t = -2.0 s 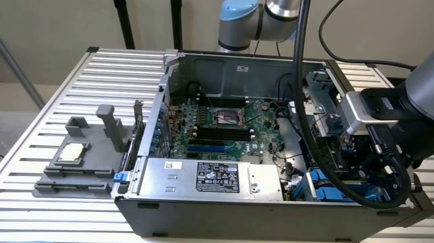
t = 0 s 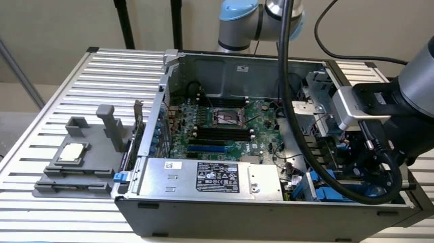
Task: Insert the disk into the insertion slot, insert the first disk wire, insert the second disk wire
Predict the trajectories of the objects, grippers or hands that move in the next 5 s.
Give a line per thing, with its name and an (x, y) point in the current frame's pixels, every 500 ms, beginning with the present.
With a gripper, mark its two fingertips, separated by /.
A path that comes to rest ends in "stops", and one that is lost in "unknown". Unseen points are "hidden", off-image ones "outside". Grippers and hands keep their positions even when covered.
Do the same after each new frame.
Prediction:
gripper: (347, 164)/(350, 173) (350, 161)/(354, 170) (361, 151)/(364, 160) (366, 144)/(371, 153) (361, 143)/(366, 155) (355, 140)/(364, 162) (350, 139)/(359, 159) (351, 143)/(361, 163) (348, 142)/(358, 161) (350, 143)/(358, 158) (351, 148)/(356, 156)

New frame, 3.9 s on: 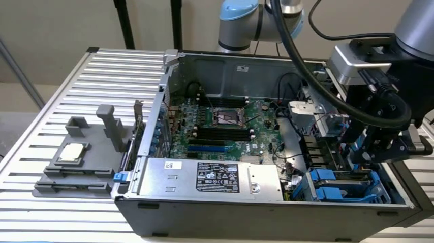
blue SATA cable: (357, 145) (356, 146) (355, 146) (354, 146) (352, 150) (350, 154) (349, 158) (347, 161) (346, 163) stops
gripper: (349, 142)/(359, 161) (349, 142)/(358, 159) (351, 147)/(356, 157) (351, 151)/(353, 154) (348, 156)/(350, 159) (347, 161)/(349, 165) (346, 164)/(348, 168) (345, 167)/(347, 170) (344, 168)/(346, 172) stops

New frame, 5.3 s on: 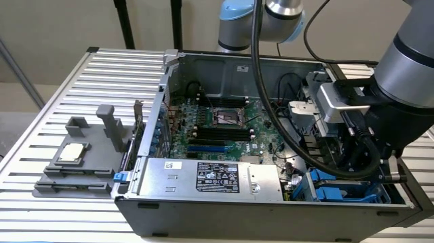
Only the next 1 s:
gripper: (343, 167)/(347, 175) (341, 163)/(345, 172) (338, 164)/(339, 166)

